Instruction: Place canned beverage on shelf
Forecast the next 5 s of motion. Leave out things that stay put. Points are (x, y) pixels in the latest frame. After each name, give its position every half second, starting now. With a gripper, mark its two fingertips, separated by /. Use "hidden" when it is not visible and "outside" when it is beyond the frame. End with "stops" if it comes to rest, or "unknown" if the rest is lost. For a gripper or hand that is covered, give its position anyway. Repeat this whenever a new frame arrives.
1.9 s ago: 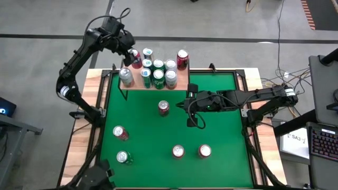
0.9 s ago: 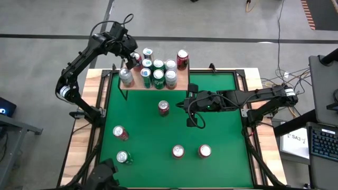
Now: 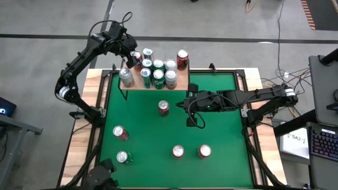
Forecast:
robot's left gripper: (135, 51)/(139, 61) (132, 48)/(138, 57) (130, 65)/(134, 75) (130, 67)/(133, 73) (134, 65)/(134, 66) (133, 62)/(133, 62) (134, 60)/(134, 60) stops
robot's right gripper: (176, 105)/(176, 105) (176, 105)/(176, 105) (175, 107)/(175, 106) (173, 107)/(173, 107) (178, 97)/(178, 97) (182, 93)/(182, 93) (184, 87)/(184, 87) (185, 85)/(185, 85) stops

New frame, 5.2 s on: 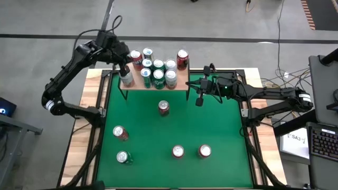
robot's left gripper: (133, 60)/(133, 60) (142, 78)/(142, 78) (142, 87)/(142, 87) (146, 101)/(146, 101) (145, 112)/(145, 112) (143, 117)/(143, 117) stops
robot's right gripper: (185, 83)/(185, 83) (184, 83)/(184, 83) (183, 94)/(183, 94) (184, 111)/(184, 111) (187, 124)/(187, 124) (181, 130)/(181, 130) (184, 138)/(184, 138) (185, 144)/(186, 142) (182, 156)/(182, 142) (180, 159)/(180, 145) (178, 160)/(178, 147)

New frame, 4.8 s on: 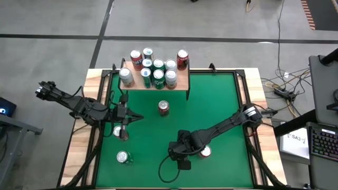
red cola can: hidden hidden (164, 128) (162, 127) (158, 125) (156, 124) (151, 118) (138, 103) (133, 93) (137, 90) (135, 87)
robot's left gripper: (143, 117)/(143, 117) (144, 118)/(144, 118) (151, 124)/(150, 130) (156, 121)/(156, 134) (158, 120)/(158, 133) (157, 117)/(158, 131) (155, 111)/(157, 123) (139, 95)/(145, 106) (134, 87)/(141, 95) (138, 84)/(145, 92) (136, 81)/(143, 88)
robot's right gripper: (179, 160)/(179, 146) (177, 157)/(176, 146) (170, 137)/(167, 126) (162, 132)/(158, 122) (159, 131)/(157, 119) (153, 127)/(153, 115) (152, 128)/(152, 112) (160, 114)/(164, 97) (164, 104)/(170, 90) (161, 96)/(167, 80) (151, 93)/(154, 76)

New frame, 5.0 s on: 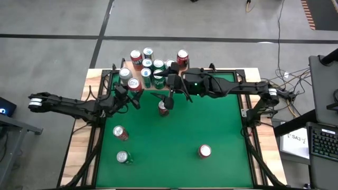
robot's right gripper: (151, 93)/(154, 76) (142, 92)/(146, 76) (132, 91)/(135, 75) (134, 92)/(136, 77) (133, 93)/(136, 79) (133, 91)/(135, 80) (135, 91)/(137, 80) (136, 90)/(138, 79) (135, 89)/(137, 78) stops

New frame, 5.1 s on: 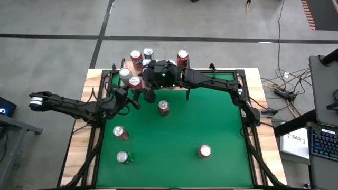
red cola can: (136, 85) (135, 84) (136, 83) (137, 82) (136, 81) (136, 80) (136, 80) (136, 79) (137, 79) stops
robot's left gripper: (133, 83)/(141, 89) (132, 83)/(140, 88) (133, 82)/(142, 86) (134, 81)/(143, 85) (134, 80)/(143, 83) (133, 79)/(143, 83) (134, 79)/(143, 83) (133, 78)/(143, 82) (133, 77)/(143, 81) (134, 77)/(144, 80) (136, 77)/(146, 80)
robot's right gripper: (136, 88)/(138, 76) (144, 85)/(147, 72) (151, 88)/(153, 74) (152, 90)/(153, 76) (152, 90)/(153, 76) (152, 90)/(153, 77) (149, 92)/(151, 78) (148, 93)/(150, 79) (148, 92)/(150, 79) (147, 91)/(149, 78) (144, 93)/(147, 81)

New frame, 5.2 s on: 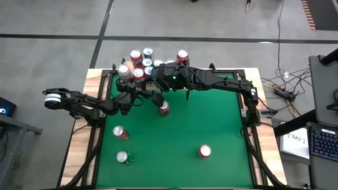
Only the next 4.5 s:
robot's left gripper: (135, 77)/(145, 80) (135, 77)/(146, 81) (133, 76)/(145, 80) (132, 75)/(144, 79) (130, 75)/(142, 79) (124, 74)/(136, 80) (137, 90)/(142, 101) (138, 88)/(139, 88) (140, 82)/(140, 82) (140, 79)/(140, 79)
robot's right gripper: (143, 93)/(146, 80) (143, 93)/(146, 80) (143, 93)/(146, 80) (143, 93)/(146, 80) (142, 91)/(145, 78) (143, 90)/(145, 77) (154, 90)/(155, 77) (165, 79)/(166, 67) stops

